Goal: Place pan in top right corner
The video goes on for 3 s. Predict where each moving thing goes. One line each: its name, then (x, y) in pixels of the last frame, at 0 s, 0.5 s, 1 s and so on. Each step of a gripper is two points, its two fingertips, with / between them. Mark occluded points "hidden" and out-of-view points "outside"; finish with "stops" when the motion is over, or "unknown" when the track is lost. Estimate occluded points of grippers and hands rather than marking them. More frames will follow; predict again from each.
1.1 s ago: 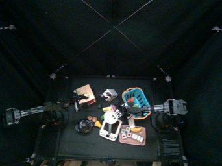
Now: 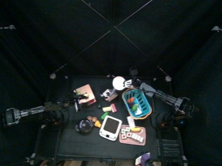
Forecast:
white toy pan with gray handle: (118, 85) (120, 84) (121, 88) (122, 89) stops
white knife block: (110, 95) (110, 95) (105, 98) (102, 100) (101, 102) stops
teal basket with orange handles: (137, 103) (137, 103) (137, 104) (137, 104) (137, 105) (137, 106) (138, 108)
green toy vegetable: (135, 107) (135, 107) (135, 108) (135, 109) (135, 110) (135, 111) (136, 112)
small white and blue carton: (138, 112) (138, 112) (138, 112) (138, 113) (138, 114) (138, 116) (138, 116)
right gripper: (124, 85)/(123, 83) (124, 84)/(123, 82) (125, 87)/(124, 85) stops

